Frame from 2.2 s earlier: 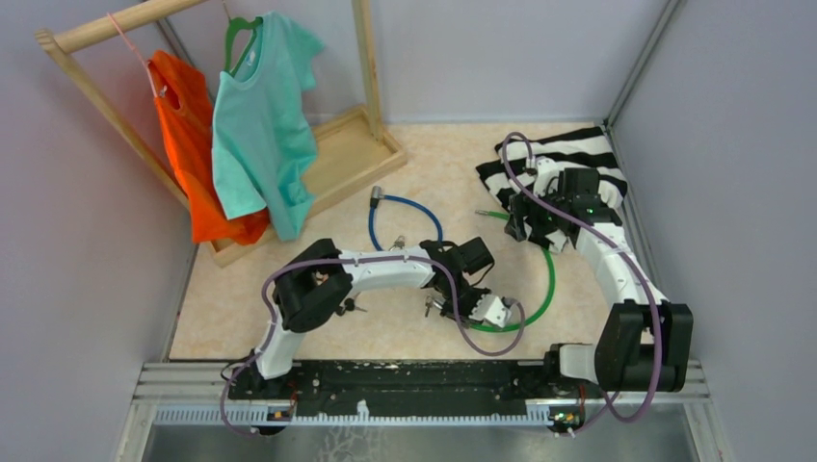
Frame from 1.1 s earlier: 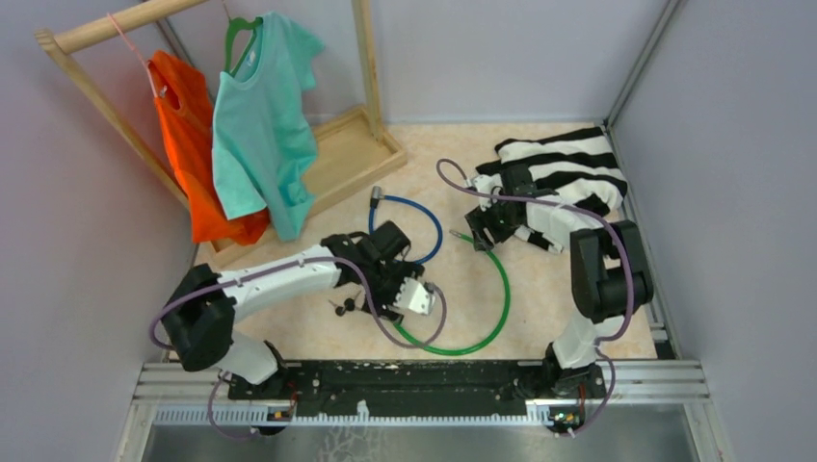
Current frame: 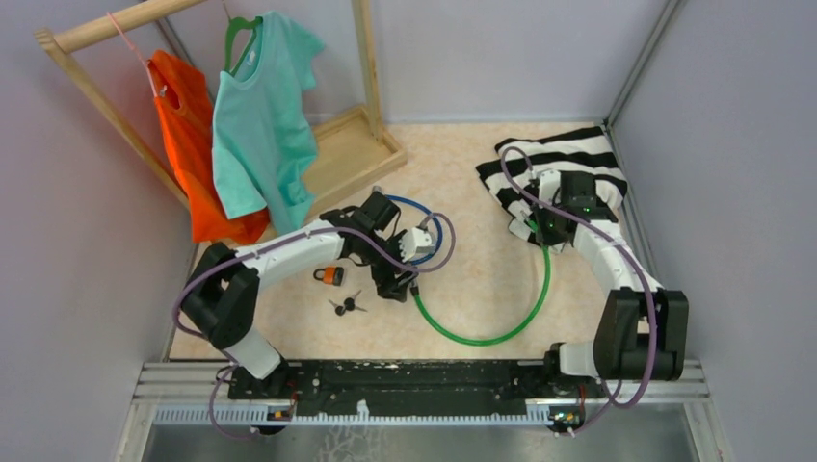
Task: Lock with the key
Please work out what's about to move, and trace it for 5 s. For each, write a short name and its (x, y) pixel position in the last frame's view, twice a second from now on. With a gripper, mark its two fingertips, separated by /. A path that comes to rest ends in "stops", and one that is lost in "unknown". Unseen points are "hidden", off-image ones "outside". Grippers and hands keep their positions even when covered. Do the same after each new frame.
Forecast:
green cable lock: (477, 286) (486, 285) (500, 286) (506, 287) (500, 284) (491, 280) (476, 270) (458, 256) (440, 252) (430, 254) (428, 255)
robot's left gripper: (400, 275)/(406, 300) (409, 284)/(421, 298) (436, 280)/(447, 296) (459, 268)/(468, 285) (463, 263)/(469, 275) (461, 259)/(465, 265) (441, 244)/(445, 249) (429, 213)/(434, 218) (419, 210)/(423, 214) stops
robot's right gripper: (541, 238)/(542, 238) (553, 243)/(554, 243) (551, 246)/(552, 245) (547, 251)/(549, 251) (545, 251)/(546, 251) (536, 250)/(537, 250) (525, 236)/(526, 236) (500, 223)/(501, 222) (468, 221)/(468, 221) (452, 229)/(453, 228) (450, 230)/(451, 229)

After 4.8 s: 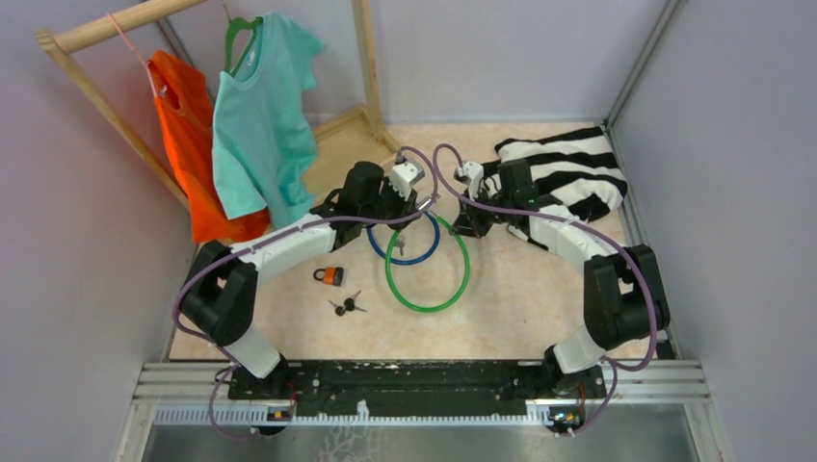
green cable lock: (428, 255) (428, 256) (428, 257) (429, 258) (427, 257) (422, 255) (419, 254) (416, 254) (416, 263) (420, 272) (424, 264)
silver keys on ring: (437, 198) (437, 198) (437, 200) (438, 200) (437, 198) (435, 198) (430, 198) (427, 198) (428, 209) (431, 218) (434, 210)
robot's left gripper: (415, 209)/(420, 213) (415, 208)/(419, 213) (416, 211)/(420, 215) (416, 214)/(420, 217) (417, 213)/(421, 217) (416, 211)/(420, 215) (415, 214)/(419, 217) (412, 212)/(416, 216) (409, 217)/(413, 221) (417, 227)/(421, 230) (419, 222)/(422, 226)
robot's right gripper: (450, 230)/(451, 229) (451, 231)/(451, 230) (451, 233)/(451, 232) (451, 233)/(451, 232) (449, 232)/(450, 231) (443, 230)/(444, 230) (441, 232)/(442, 232) (435, 228)/(436, 228) (431, 236)/(433, 234) (426, 237)/(427, 237) (425, 231)/(426, 230)

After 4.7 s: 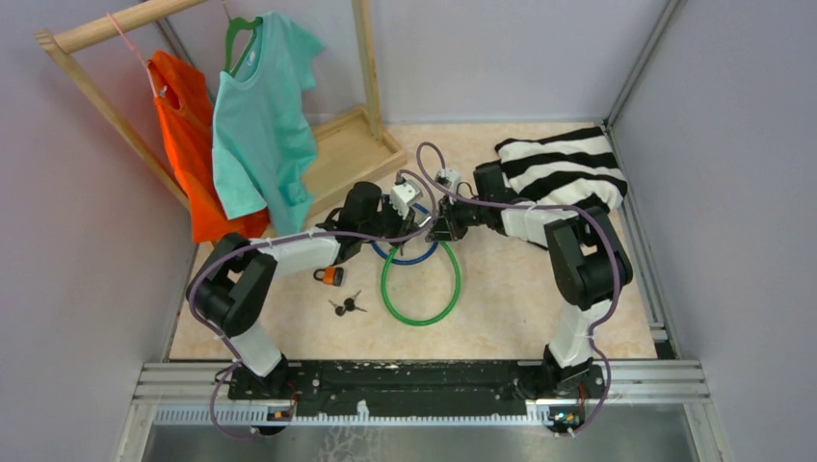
green cable lock: (420, 272) (427, 257) (436, 247) (447, 244) (446, 251) stops
silver keys on ring: (431, 218) (436, 202) (440, 198) (443, 210) (439, 225) stops
robot's left gripper: (418, 227)/(422, 231) (421, 218)/(424, 223) (428, 198)/(430, 204) (429, 218)/(429, 225) (427, 234)/(426, 240) (430, 243)/(429, 257) (428, 234)/(428, 255) (427, 242)/(427, 249) stops
robot's right gripper: (426, 237)/(427, 236) (426, 226)/(426, 225) (435, 204)/(436, 202) (437, 222)/(437, 220) (434, 236)/(434, 234) (430, 236)/(429, 234) (430, 238)/(430, 236) (430, 238)/(430, 236) (435, 236)/(435, 233) (447, 248)/(449, 233) (446, 240)/(446, 236)

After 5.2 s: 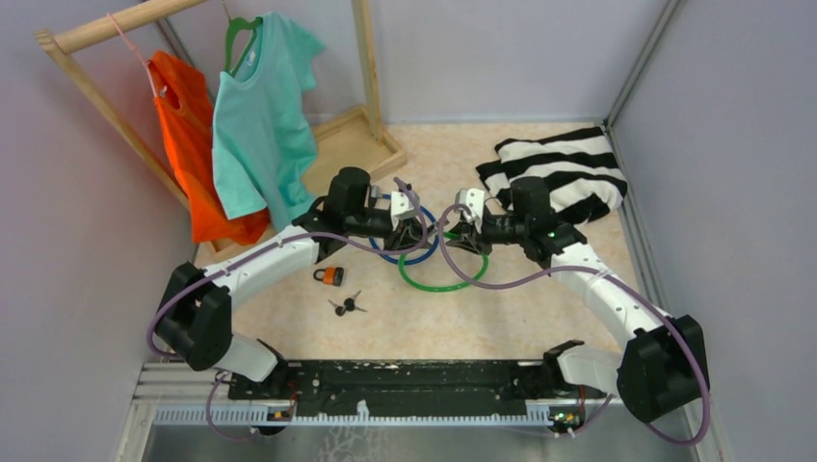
robot's right gripper: (445, 242)/(446, 235) (453, 247)/(458, 226) (445, 221)/(450, 203) (442, 219)/(445, 210) (440, 219)/(441, 213) (440, 219)/(440, 218) (440, 222)/(440, 220) (440, 224)/(440, 222) (442, 224)/(442, 222) stops

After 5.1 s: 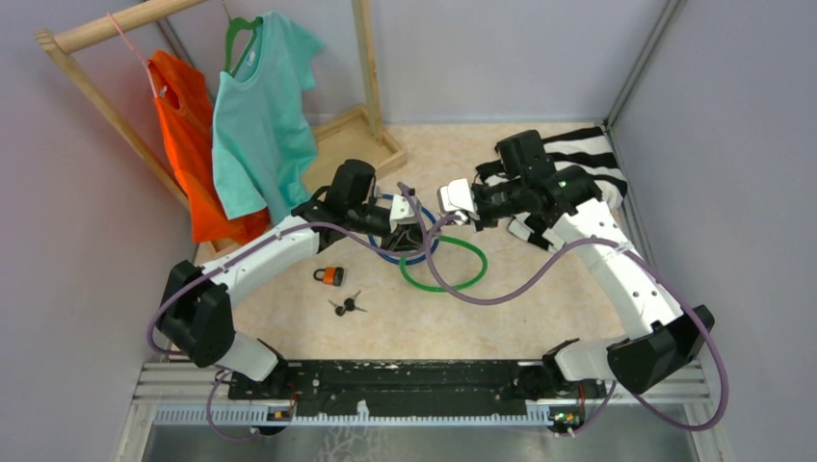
green cable lock: (443, 259) (443, 259) (453, 244) (473, 242) (485, 250) (492, 255) stops
silver keys on ring: (446, 223) (471, 194) (523, 180) (527, 200) (517, 226) (506, 247) (489, 263) (484, 272) (485, 278) stops
robot's left gripper: (431, 242)/(430, 249) (431, 244)/(430, 250) (450, 221)/(451, 226) (478, 205)/(480, 207) (475, 223)/(478, 224) (465, 218)/(476, 222) (428, 173)/(443, 193) (377, 165)/(400, 196) (353, 173)/(379, 202) (324, 184)/(354, 206) (304, 180)/(337, 197)
robot's right gripper: (447, 219)/(446, 218) (468, 181)/(468, 179) (525, 175)/(526, 174) (528, 206)/(529, 205) (519, 231)/(520, 231) (511, 244)/(512, 243) (490, 261)/(491, 260) (485, 271)/(486, 270) (484, 273)/(496, 259) (483, 237)/(509, 215) (500, 197)/(537, 183)

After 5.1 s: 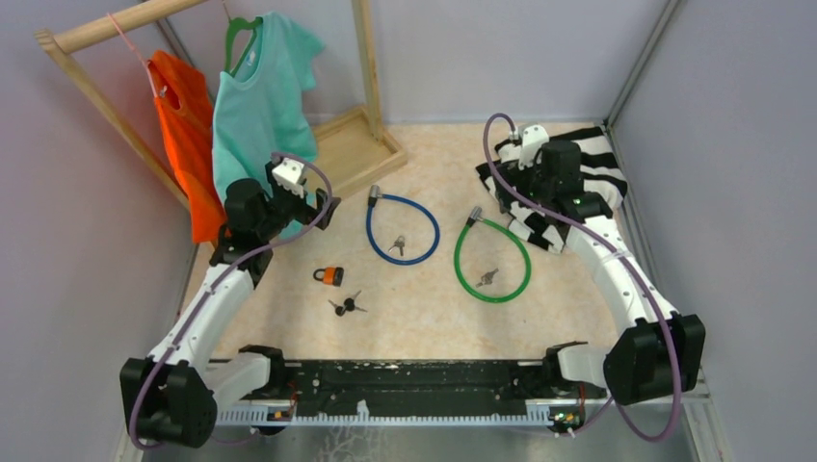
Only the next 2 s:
robot's right gripper: (499, 193)/(536, 179) (504, 192)/(543, 179) (514, 200)/(556, 187) (523, 196)/(567, 184) (523, 197)/(566, 185)

